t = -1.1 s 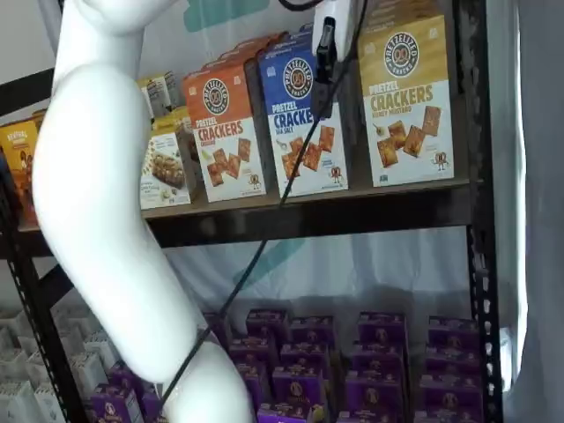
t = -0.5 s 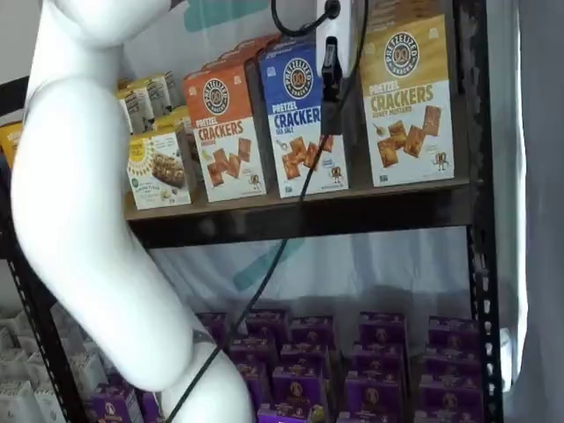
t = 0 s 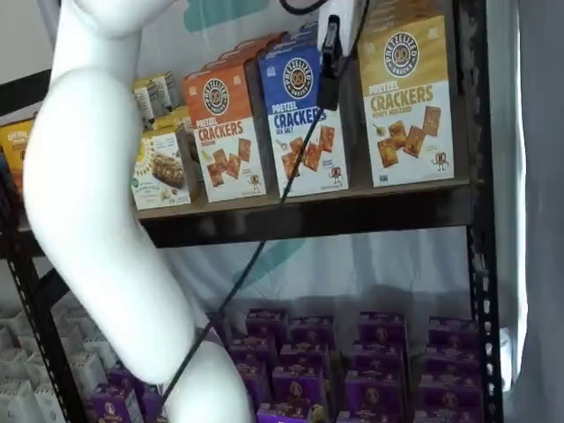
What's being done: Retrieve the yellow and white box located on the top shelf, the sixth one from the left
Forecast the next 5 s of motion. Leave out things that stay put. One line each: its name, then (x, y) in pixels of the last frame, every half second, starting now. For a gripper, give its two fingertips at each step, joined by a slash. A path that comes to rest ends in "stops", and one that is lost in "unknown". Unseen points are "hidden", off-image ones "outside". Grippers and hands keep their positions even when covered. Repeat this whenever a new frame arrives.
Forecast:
robot gripper: (327, 108)/(332, 99) (320, 86)/(327, 78) (329, 72)/(335, 67) (341, 62)/(347, 57) (350, 60)/(355, 56) (359, 59)/(364, 54) (367, 58)/(371, 54) (372, 63)/(376, 57) (374, 62)/(378, 57) (377, 62)/(380, 58) (379, 65)/(382, 61)

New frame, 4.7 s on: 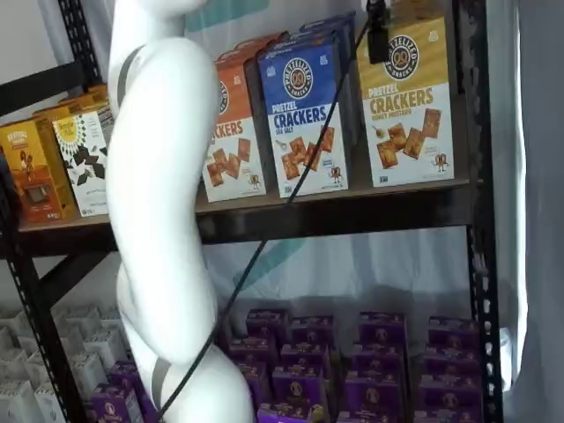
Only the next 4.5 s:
yellow and white pretzel cracker box: (407, 104) (407, 104) (407, 104) (407, 104) (406, 103) (405, 101) (404, 98) (390, 106) (357, 129) (325, 151)
robot gripper: (379, 63)/(382, 58) (380, 67)/(382, 63) (382, 69)/(383, 65) (382, 68)/(384, 65) (382, 66)/(384, 64) (381, 62)/(383, 60) (380, 59)/(382, 56) (366, 65)/(368, 62) (332, 85)/(335, 82) (298, 105)/(302, 101)

